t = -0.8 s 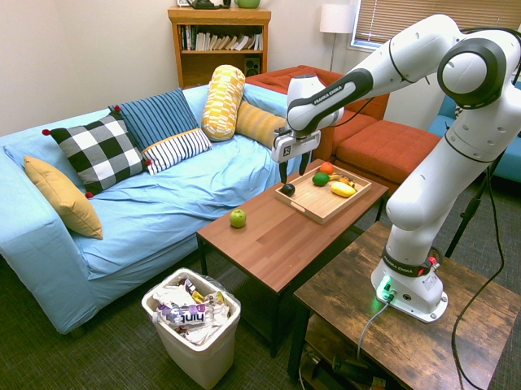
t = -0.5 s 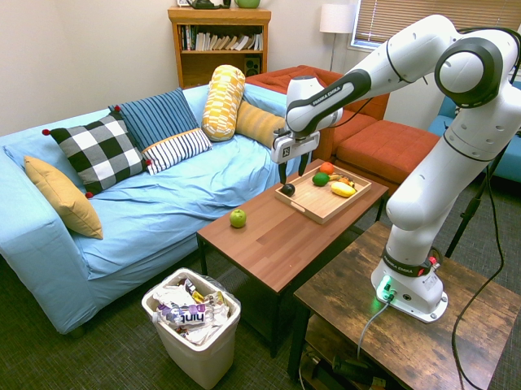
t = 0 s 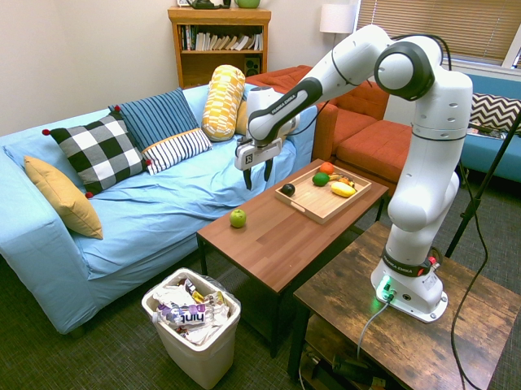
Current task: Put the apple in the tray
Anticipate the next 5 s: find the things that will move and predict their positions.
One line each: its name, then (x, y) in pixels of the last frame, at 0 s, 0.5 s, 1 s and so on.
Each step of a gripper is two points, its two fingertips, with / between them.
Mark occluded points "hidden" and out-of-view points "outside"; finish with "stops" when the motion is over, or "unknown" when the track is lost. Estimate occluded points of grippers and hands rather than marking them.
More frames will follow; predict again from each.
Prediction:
green apple: (238, 218) (238, 218) (238, 218) (237, 218) (237, 219) (236, 219) (261, 203) (287, 185) (312, 173) (317, 188) (318, 193)
robot gripper: (249, 189)/(266, 180) (243, 201)/(260, 192) (236, 212)/(253, 203) (233, 219)/(249, 210) (231, 222)/(246, 213) (229, 225)/(244, 217) (253, 208)/(268, 202) (279, 189)/(295, 186) (304, 176)/(320, 174) (310, 190)/(325, 189) (311, 195)/(326, 194)

